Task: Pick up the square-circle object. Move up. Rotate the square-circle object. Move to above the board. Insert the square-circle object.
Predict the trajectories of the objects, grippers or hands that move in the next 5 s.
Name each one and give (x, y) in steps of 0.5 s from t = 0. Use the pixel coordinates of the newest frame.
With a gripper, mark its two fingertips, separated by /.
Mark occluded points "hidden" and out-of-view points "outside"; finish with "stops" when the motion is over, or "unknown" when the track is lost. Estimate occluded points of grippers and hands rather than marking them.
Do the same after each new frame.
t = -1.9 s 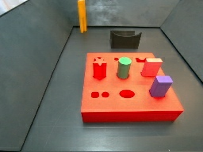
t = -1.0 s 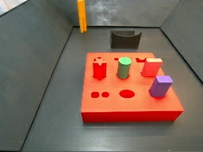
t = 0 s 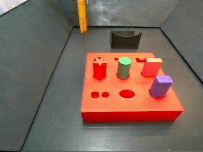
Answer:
orange two-pronged square-circle peg: (82, 16) (82, 16) (82, 16) (81, 16) (81, 14) (82, 8) (85, 5) (89, 3) stops
gripper: (88, 3)/(75, 1) (88, 10)/(76, 7) (85, 10)/(79, 8) (84, 9)/(79, 8) (84, 9)/(78, 7) outside outside outside outside stops

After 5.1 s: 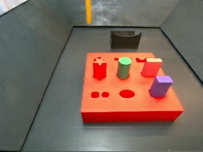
orange two-pronged square-circle peg: (88, 4) (88, 16) (89, 24) (89, 27) stops
gripper: outside (93, 6)/(84, 6) (94, 19)/(85, 19) (94, 20)/(85, 19) (98, 20)/(81, 20) (100, 8)/(79, 8) (99, 3)/(78, 1) (98, 4)/(80, 1) (95, 5)/(83, 0) (92, 5)/(86, 0) (88, 5)/outside

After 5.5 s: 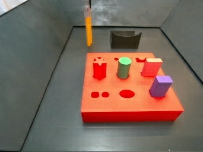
orange two-pronged square-circle peg: (88, 27) (87, 23) (86, 19) (84, 12) (82, 6) (82, 0) (94, 0) (101, 0) (99, 0) (97, 0) (97, 8)
gripper: (88, 16)/(89, 9) (89, 23)/(90, 20) (86, 12)/(86, 9) outside outside outside outside outside outside outside outside

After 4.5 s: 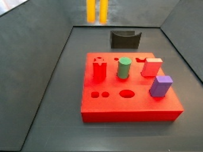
orange two-pronged square-circle peg: (97, 0) (97, 8) (97, 36) (99, 55) (100, 62) (101, 63) (100, 64) (100, 64) (104, 64) (103, 65) (103, 68)
gripper: outside outside (109, 29)/(87, 33) (109, 50)/(90, 54) (111, 58)/(93, 62) (111, 58)/(93, 62) (111, 59)/(92, 62) (111, 59)/(92, 62) (114, 59)/(95, 62) stops

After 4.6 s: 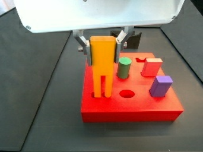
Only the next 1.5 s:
orange two-pronged square-circle peg: (103, 65) (103, 68) (104, 72) (104, 76)
gripper: (114, 61)/(94, 63) (113, 60)/(94, 62) (110, 61)/(91, 62) (114, 71)/(96, 72)

